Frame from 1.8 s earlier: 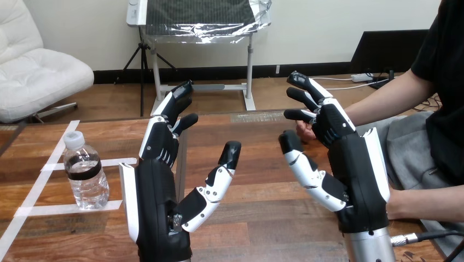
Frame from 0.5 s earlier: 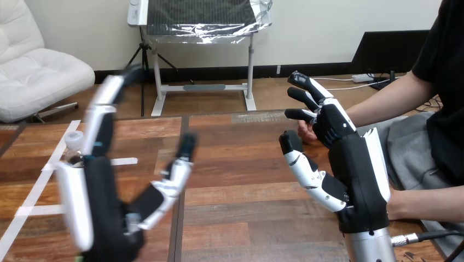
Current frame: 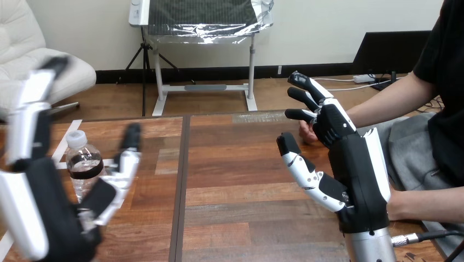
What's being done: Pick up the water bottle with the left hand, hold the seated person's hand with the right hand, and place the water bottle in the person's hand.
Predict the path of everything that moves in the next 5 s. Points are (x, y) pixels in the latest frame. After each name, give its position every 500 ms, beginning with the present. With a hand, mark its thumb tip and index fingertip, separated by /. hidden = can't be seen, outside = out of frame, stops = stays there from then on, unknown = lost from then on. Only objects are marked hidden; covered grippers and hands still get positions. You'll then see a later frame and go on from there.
left robot hand: (134, 125)/(65, 59) (91, 130)/(0, 76) (76, 140)/(0, 92) (79, 151)/(6, 101) (92, 154)/(24, 104) (105, 153)/(40, 109) (115, 155)/(50, 119) (119, 157)/(61, 131) (123, 155)/(68, 133) (123, 157)/(69, 137) (122, 161)/(68, 144)
right robot hand: (283, 135)/(291, 75) (283, 135)/(291, 75) (282, 134)/(290, 74) (281, 132)/(288, 72) (280, 130)/(286, 72) (280, 130)/(284, 73) (279, 130)/(281, 74) (279, 130)/(281, 74) (276, 132)/(275, 77) (273, 133)/(273, 79) (273, 134)/(271, 80)

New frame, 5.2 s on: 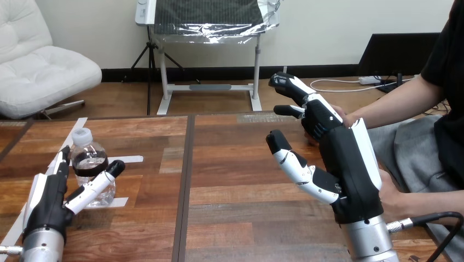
left robot hand: (121, 164)/(67, 148) (120, 166)/(64, 151) (117, 169)/(55, 151) (115, 172)/(48, 146) (112, 174)/(41, 141) (116, 171)/(47, 130) (119, 171)/(66, 123) (124, 167)/(72, 122) (131, 166)/(83, 121) (133, 161)/(87, 119) (134, 157)/(89, 115)

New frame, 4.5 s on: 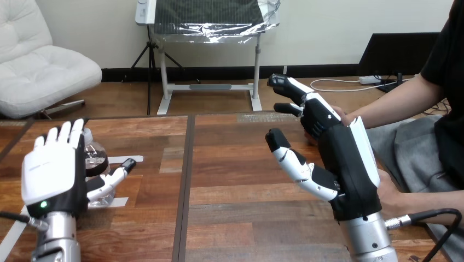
clear water bottle: (94, 169) (94, 169) (94, 169) (94, 166) (95, 164) (96, 162) (96, 161) (96, 160) (97, 160) (102, 163) (106, 165)
left robot hand: (133, 161)/(87, 119) (134, 157)/(89, 115) (135, 154)/(91, 110) (134, 154)/(92, 111) (135, 151)/(94, 111) (136, 148)/(95, 111) (136, 145)/(95, 111) (136, 142)/(94, 110) (138, 142)/(97, 110) (143, 146)/(105, 114) (149, 149)/(112, 116)
right robot hand: (272, 132)/(270, 80) (271, 131)/(269, 80) (270, 131)/(269, 80) (270, 132)/(268, 81) (270, 133)/(268, 82) (271, 133)/(268, 84) (272, 133)/(269, 86) (273, 134)/(268, 89) stops

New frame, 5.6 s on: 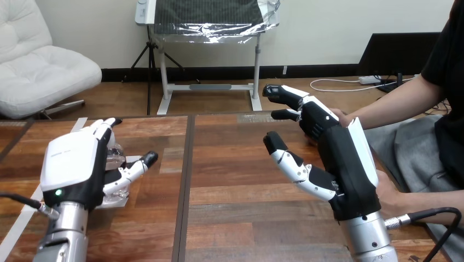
clear water bottle: (110, 166) (112, 168) (113, 170) (113, 170) (111, 169) (106, 170) (104, 170) (100, 169) stops
left robot hand: (155, 155)/(120, 120) (157, 160)/(123, 123) (162, 165)/(129, 125) (162, 165)/(129, 126) (156, 164)/(123, 125) (149, 162)/(114, 125) (147, 163)/(110, 124) (141, 161)/(101, 124) (141, 161)/(101, 123) stops

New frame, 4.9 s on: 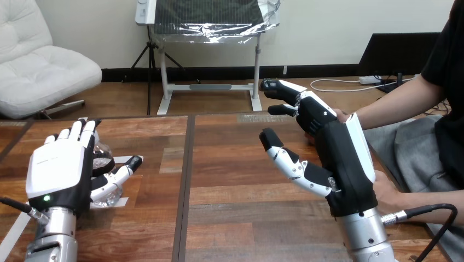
left robot hand: (140, 159)/(99, 121) (139, 152)/(99, 118) (130, 152)/(86, 124) (120, 152)/(73, 130) (116, 153)/(63, 129) (115, 154)/(56, 131) (119, 160)/(57, 138) (126, 163)/(64, 143) (133, 158)/(77, 139) (137, 155)/(83, 137) (133, 155)/(83, 137)

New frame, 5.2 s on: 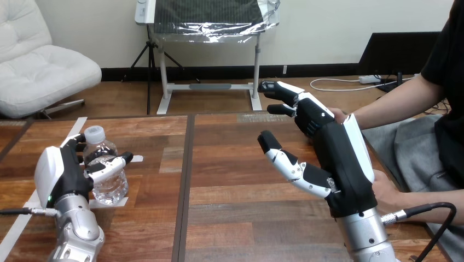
clear water bottle: (104, 166) (104, 167) (104, 168) (104, 169) (106, 168) (108, 167) (113, 166) (124, 164) (135, 162) (146, 161) (158, 161)
left robot hand: (131, 155)/(83, 137) (131, 159)/(85, 138) (131, 164)/(87, 140) (131, 167)/(88, 141) (132, 166)/(88, 141) (133, 165)/(88, 141) (138, 159)/(91, 139) (149, 159)/(101, 137) (160, 158)/(112, 135) (172, 157)/(123, 133) (185, 158)/(136, 131)
right robot hand: (263, 135)/(260, 87) (264, 135)/(261, 88) (264, 136)/(261, 89) (265, 137)/(261, 91) (266, 138)/(262, 92) (267, 138)/(262, 94) (267, 139)/(262, 94) (267, 139)/(262, 94) (267, 139)/(263, 94) (267, 140)/(264, 94) (267, 144)/(268, 94)

